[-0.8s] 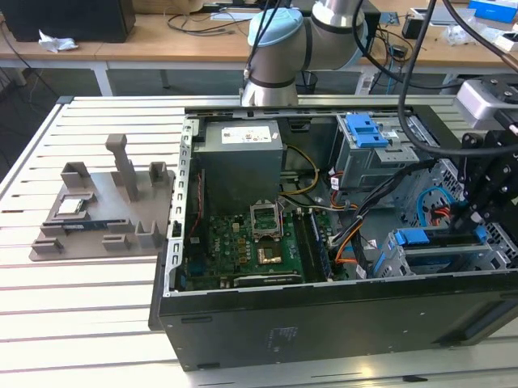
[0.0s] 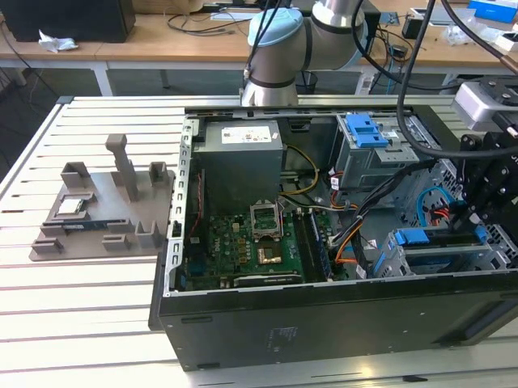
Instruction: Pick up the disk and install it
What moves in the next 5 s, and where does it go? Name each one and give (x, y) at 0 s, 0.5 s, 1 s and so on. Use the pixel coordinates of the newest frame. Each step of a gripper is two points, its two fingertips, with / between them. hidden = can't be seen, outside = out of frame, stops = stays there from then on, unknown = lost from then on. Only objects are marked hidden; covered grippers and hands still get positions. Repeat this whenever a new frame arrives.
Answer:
black robot gripper: (453, 231)/(448, 225) (453, 231)/(448, 225) (452, 231)/(448, 226) (452, 231)/(448, 226) (452, 232)/(448, 226) (457, 227)/(452, 221) (464, 220)/(458, 214) (470, 213)/(463, 207) (475, 205)/(468, 199) (477, 207)/(466, 193) (472, 212)/(460, 194)

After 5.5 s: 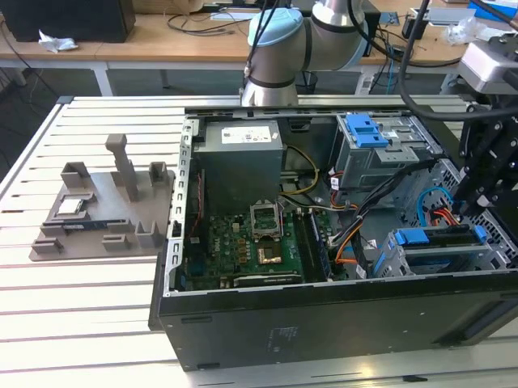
blue SATA cable: (438, 204) (437, 204) (437, 204) (435, 205) (433, 207) (432, 208) stops
black robot gripper: (461, 219)/(452, 201) (458, 218)/(451, 204) (455, 217)/(450, 207) (453, 219)/(449, 211) (450, 223)/(446, 216) (447, 227)/(443, 221) (445, 229)/(442, 223) (446, 227)/(442, 221) (449, 220)/(445, 213) (452, 213)/(448, 206) (455, 206)/(451, 198)

